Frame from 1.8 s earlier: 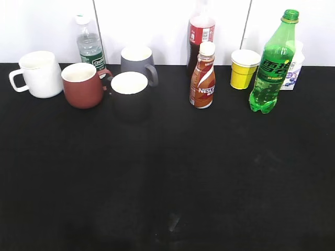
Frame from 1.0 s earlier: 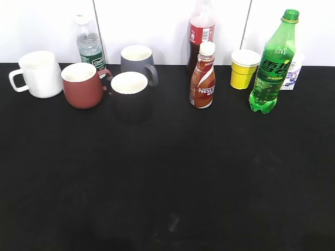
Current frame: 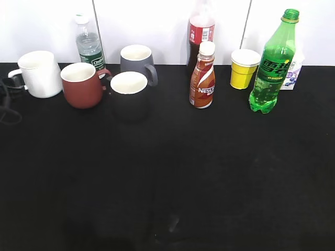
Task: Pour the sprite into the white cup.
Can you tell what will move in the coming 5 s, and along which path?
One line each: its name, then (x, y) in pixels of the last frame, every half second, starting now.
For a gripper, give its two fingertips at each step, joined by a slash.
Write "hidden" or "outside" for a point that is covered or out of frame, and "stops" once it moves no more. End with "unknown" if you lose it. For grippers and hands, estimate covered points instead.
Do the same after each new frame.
white mug: (38, 74) (22, 46) (13, 24) (94, 63) (98, 65) (99, 66) (105, 74) (111, 81) (113, 89) (115, 90) (116, 88)
green Sprite bottle: (274, 63) (274, 63) (274, 63) (274, 63) (274, 63) (270, 62) (236, 51) (201, 40) (187, 35) (187, 30) (187, 27)
robot's left gripper: outside/(15, 81) (14, 77)/(23, 77) outside (72, 41)/(75, 42) (74, 40)/(76, 41) (74, 40)/(76, 41) (74, 39)/(76, 40) (90, 49)/(93, 51) (92, 62)/(94, 64) (95, 61)/(97, 63) (94, 58)/(97, 59)
robot's right gripper: outside outside outside (314, 38)/outside (277, 84)/(310, 82) (249, 79)/(275, 78) (265, 75)/(285, 72) (189, 44)/(203, 21) (198, 40)/(205, 14) (203, 29)/(207, 2) (206, 22)/outside

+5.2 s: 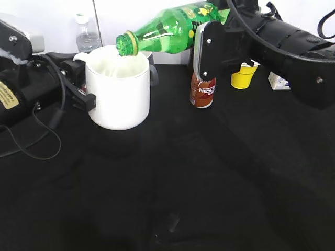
white mug: (116, 87) (120, 93) (120, 95) (76, 66) (33, 38) (30, 44) (45, 65) (49, 70) stops
green Sprite bottle: (187, 26) (189, 26) (189, 26) (200, 17) (211, 8) (216, 8) (216, 12) (265, 11) (291, 38) (278, 64) (275, 64)
robot's left gripper: (95, 58)/(97, 59) (100, 61)/(102, 62) (100, 62)/(103, 63) (99, 61)/(101, 62) (52, 28)/(55, 29) outside (28, 62)/(32, 61) (11, 77)/(24, 77) (35, 83)/(50, 84) (40, 84)/(55, 86) (10, 172)/(34, 177)
robot's right gripper: (208, 18)/outside (210, 16)/outside (211, 14)/outside (211, 13)/outside (202, 11)/outside (201, 16)/(222, 3) (200, 23)/(220, 11) (218, 19)/(239, 13) (276, 56)/(295, 56) (259, 78)/(284, 78) (277, 151)/(307, 150)

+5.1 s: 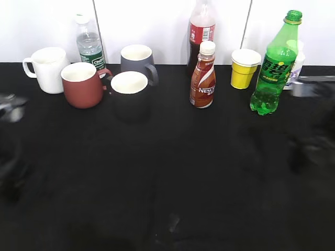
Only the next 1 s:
robot's left gripper: outside/(20, 196) outside outside
robot's right gripper: (290, 164)/(321, 162) outside outside

